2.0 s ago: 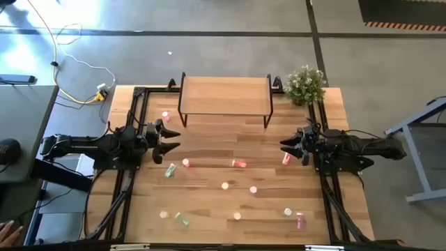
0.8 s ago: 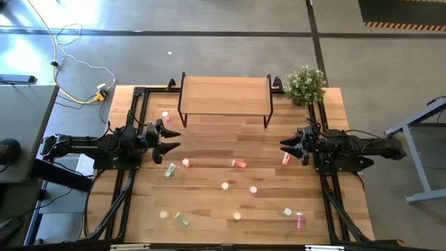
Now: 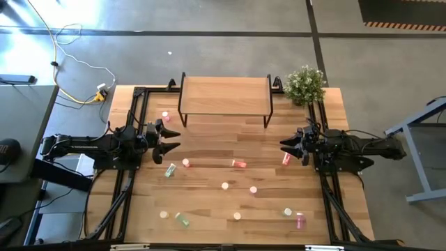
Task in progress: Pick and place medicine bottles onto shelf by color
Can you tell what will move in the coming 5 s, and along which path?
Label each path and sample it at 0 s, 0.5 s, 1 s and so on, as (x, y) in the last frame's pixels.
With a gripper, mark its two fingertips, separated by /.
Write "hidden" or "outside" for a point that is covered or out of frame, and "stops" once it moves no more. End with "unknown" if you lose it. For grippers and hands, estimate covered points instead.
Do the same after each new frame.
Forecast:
robot's right gripper: (280, 148)/(280, 142) (280, 148)/(280, 142) (280, 146)/(280, 141) (280, 146)/(280, 141) (281, 144)/(280, 140) (290, 127)/(287, 125) (285, 132)/(284, 129) (277, 152)/(277, 147) (272, 170)/(273, 163) (266, 186)/(266, 179) (261, 195)/(261, 187)

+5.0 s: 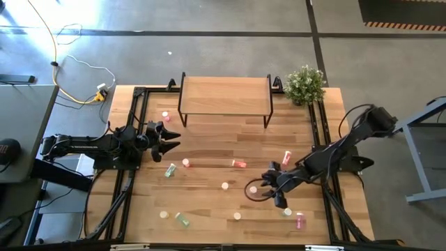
pink bottle with white cap: (253, 191) (253, 191) (253, 191) (253, 190) (246, 184) (230, 151) (229, 112) (247, 81) (254, 73) (256, 80) (256, 85)
robot's right gripper: (261, 195)/(261, 187) (256, 195)/(255, 186) (252, 194)/(251, 186) (251, 192)/(251, 187) (242, 187)/(243, 182) (223, 148)/(226, 144) (226, 105)/(229, 102) (244, 70)/(248, 66) (253, 82)/(256, 79) (256, 85)/(259, 82) (253, 86)/(256, 83)

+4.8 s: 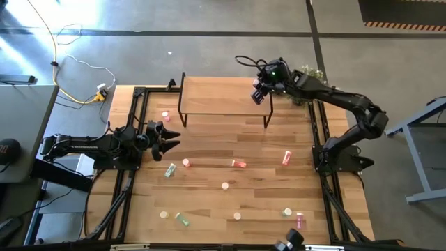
robot's left gripper: (181, 135)/(181, 142) (181, 135)/(181, 142) (181, 135)/(181, 142) (181, 135)/(181, 142) (180, 132)/(180, 139) (176, 134)/(176, 144) (181, 147)/(180, 157) (186, 155)/(186, 165) (187, 159)/(188, 168) (187, 159)/(188, 165) (189, 162)/(190, 167)
robot's right gripper: (253, 85)/(256, 83) (253, 85)/(256, 82) (253, 86)/(256, 83) (252, 86)/(257, 81) (255, 81)/(260, 76) (257, 80)/(263, 76) (256, 85)/(261, 80) stops

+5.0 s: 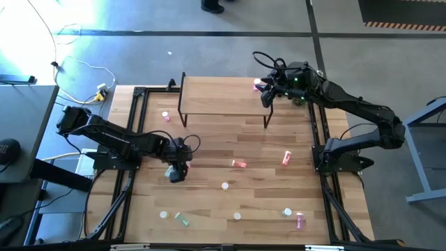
red bottle with white cap: (187, 164) (191, 125) (194, 87) hidden hidden hidden hidden hidden hidden hidden (194, 85)
robot's left gripper: (189, 162)/(190, 167) (200, 132)/(200, 137) (193, 81)/(194, 87) (193, 81)/(194, 86) (194, 79)/(196, 84) (195, 83)/(197, 87) (194, 83)/(197, 86) (194, 83)/(196, 86) (193, 82)/(197, 88) (190, 77)/(195, 84) (197, 97)/(200, 105)
robot's right gripper: (256, 85)/(261, 80) (256, 85)/(261, 80) (256, 85)/(261, 81) (256, 86)/(261, 82) (257, 85)/(262, 81) (257, 85)/(262, 81) (256, 84)/(261, 80) (256, 84)/(261, 79) (256, 84)/(261, 79) (254, 87)/(259, 82) (249, 111)/(252, 106)

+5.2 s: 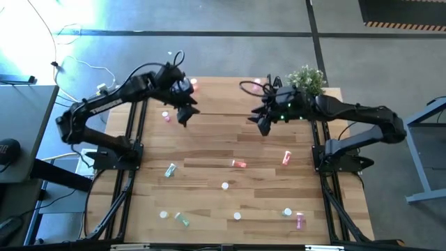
yellow bottle with white cap: (225, 187) (225, 187) (225, 187) (225, 187) (225, 187) (225, 185) (223, 173) (220, 162) (221, 145) (234, 107) (243, 78)
robot's left gripper: (197, 106)/(200, 114) (198, 132)/(198, 141) (197, 141)/(197, 150) (195, 140)/(195, 149) (194, 140)/(194, 150) (194, 139)/(195, 149) (194, 138)/(195, 148) (192, 138)/(193, 148) (191, 128)/(193, 138) (190, 118)/(193, 128) (187, 109)/(191, 117)
robot's right gripper: (248, 120)/(251, 114) (244, 151)/(248, 146) (234, 174)/(237, 164) (228, 188)/(229, 178) (224, 191)/(225, 181) (223, 191)/(224, 181) (223, 187)/(223, 182) (220, 181)/(221, 176) (219, 137)/(220, 133) (239, 82)/(241, 77) (240, 82)/(242, 78)

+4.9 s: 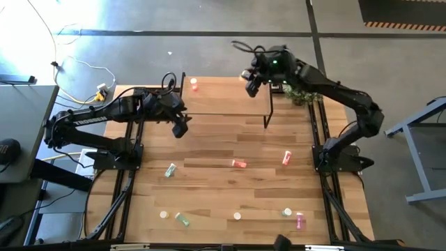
yellow bottle with white cap: (245, 76) (239, 87) (239, 88) (239, 88) (238, 89) (238, 89) (238, 89) hidden hidden hidden hidden
robot's left gripper: (187, 110)/(192, 118) (187, 109)/(192, 118) (187, 110)/(191, 118) (187, 110)/(191, 118) (187, 110)/(192, 119) (187, 111)/(192, 119) (183, 114)/(188, 122) (171, 138)/(176, 146) (163, 161)/(168, 167) (163, 169)/(169, 175) (164, 171)/(170, 176)
robot's right gripper: (241, 78)/(244, 74) (237, 88)/(239, 84) (237, 88)/(239, 84) (236, 89)/(238, 85) (236, 89)/(238, 85) (234, 87)/(237, 81) (236, 83)/(239, 77) (231, 76)/(234, 69) (227, 84)/(231, 77) (225, 92)/(227, 85) (224, 93)/(227, 87)

